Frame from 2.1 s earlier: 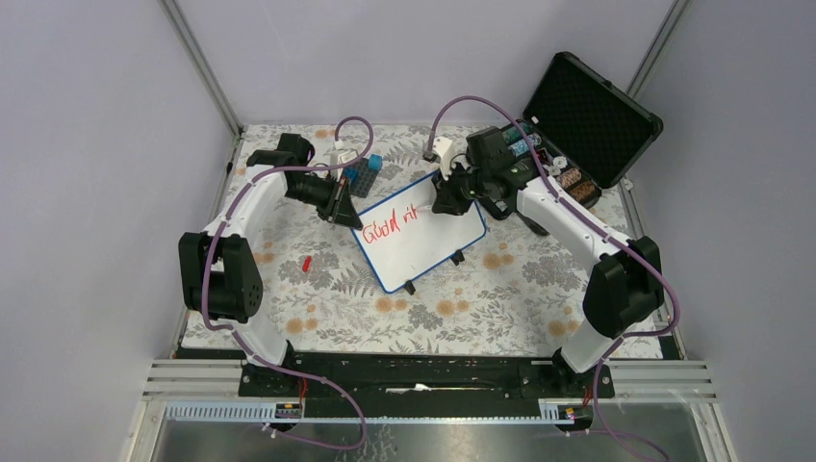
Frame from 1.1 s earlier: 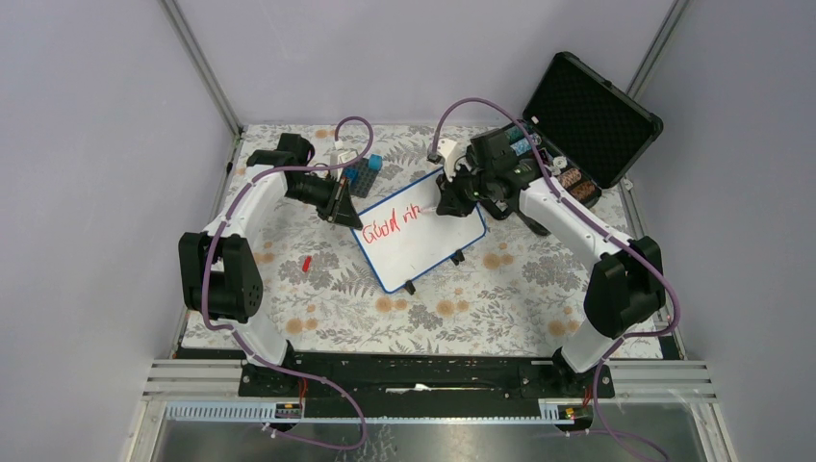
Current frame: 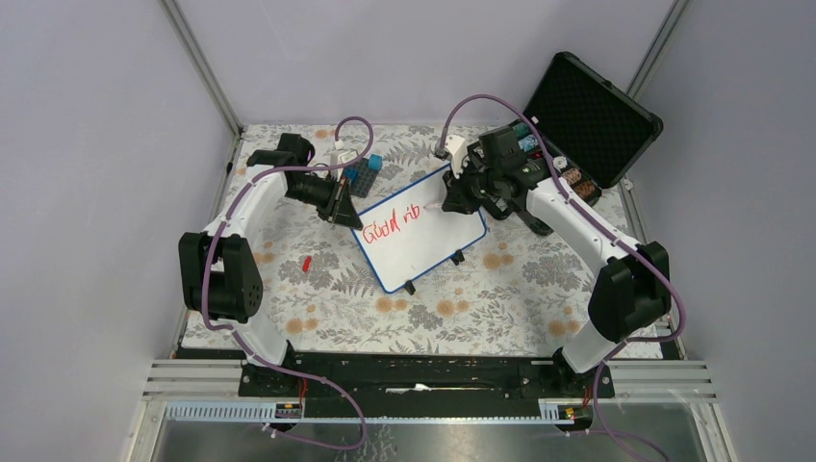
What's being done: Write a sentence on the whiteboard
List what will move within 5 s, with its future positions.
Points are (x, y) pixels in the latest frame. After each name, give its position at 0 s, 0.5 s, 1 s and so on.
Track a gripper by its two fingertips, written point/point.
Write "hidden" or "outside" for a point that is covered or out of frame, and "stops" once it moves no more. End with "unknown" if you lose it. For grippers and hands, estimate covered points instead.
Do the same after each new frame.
red marker with white barrel: (441, 205) (438, 208) (442, 202) (440, 197) (437, 205) (443, 207) (450, 198) (454, 194) (447, 194) (451, 197) (453, 202)
robot's right gripper: (444, 207)/(444, 206) (439, 208)/(440, 208) (446, 203)/(446, 202) (443, 198)/(444, 197) (440, 206)/(440, 205) (446, 209)/(446, 208) (453, 200)/(453, 199) (456, 195)/(457, 194) (448, 195)/(449, 194) (448, 203)/(448, 202) (459, 201)/(460, 201)

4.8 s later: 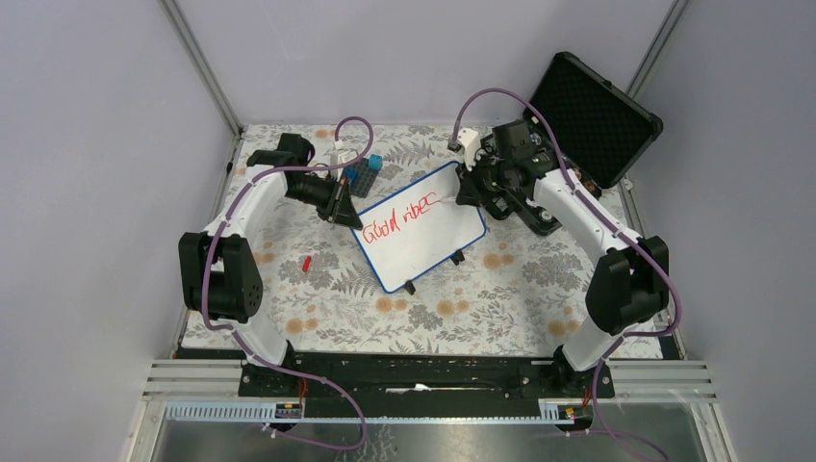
red marker with white barrel: (455, 199) (449, 207) (437, 228) (418, 246) (405, 254) (401, 259) (401, 260) (399, 260) (401, 263) stops
robot's right gripper: (458, 200)/(459, 199) (451, 208)/(452, 207) (440, 229)/(440, 228) (421, 248)/(422, 247) (404, 258)/(404, 257) (403, 262)/(403, 261) (405, 259)/(405, 258) (402, 259)/(402, 258) (401, 264)/(401, 263) (406, 268)/(406, 267) (410, 275)/(410, 273)

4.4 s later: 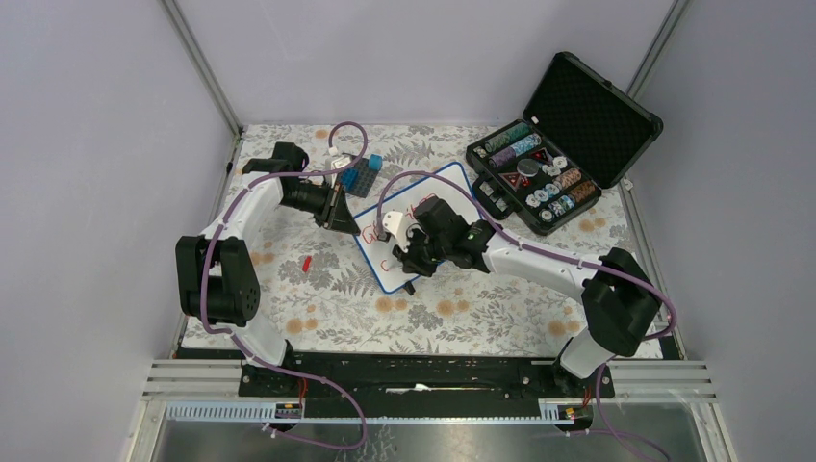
red marker with white barrel: (403, 267) (404, 265) (405, 264) (407, 263) (407, 264) (408, 263) (410, 267) (413, 263) (414, 259) stops
robot's right gripper: (405, 268)/(406, 267) (410, 274)/(410, 273) (402, 273)/(402, 272) (409, 263)/(410, 262) (410, 265)/(410, 264) (412, 263)/(412, 262) (413, 267)/(413, 266) (417, 268)/(418, 267) (417, 256)/(417, 255) (419, 261)/(419, 260) (424, 260)/(425, 259)

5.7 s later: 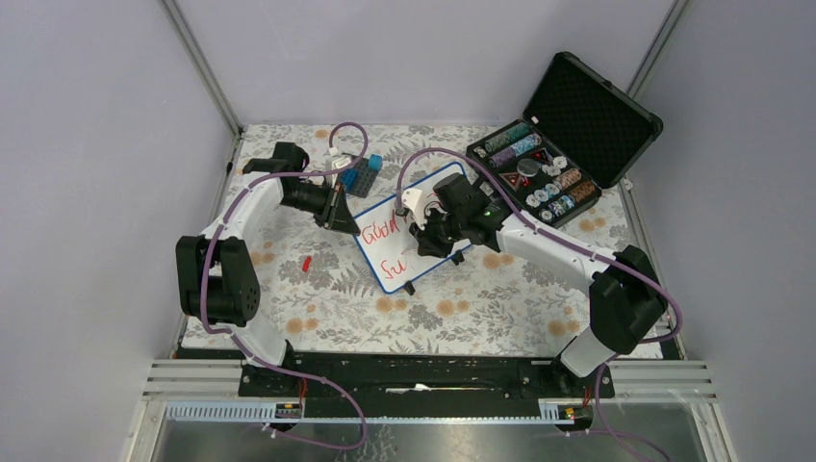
red marker with white barrel: (417, 250) (423, 259) (423, 259) (422, 251) (423, 249) (425, 249) (428, 255) (431, 259) (432, 255) stops
robot's right gripper: (420, 250)/(421, 249) (426, 259)/(426, 258) (427, 261)/(428, 260) (425, 252)/(425, 251) (427, 247)/(427, 246) (427, 247)/(427, 246) (429, 251)/(429, 250) (434, 260)/(434, 259) (430, 247)/(431, 246) stops

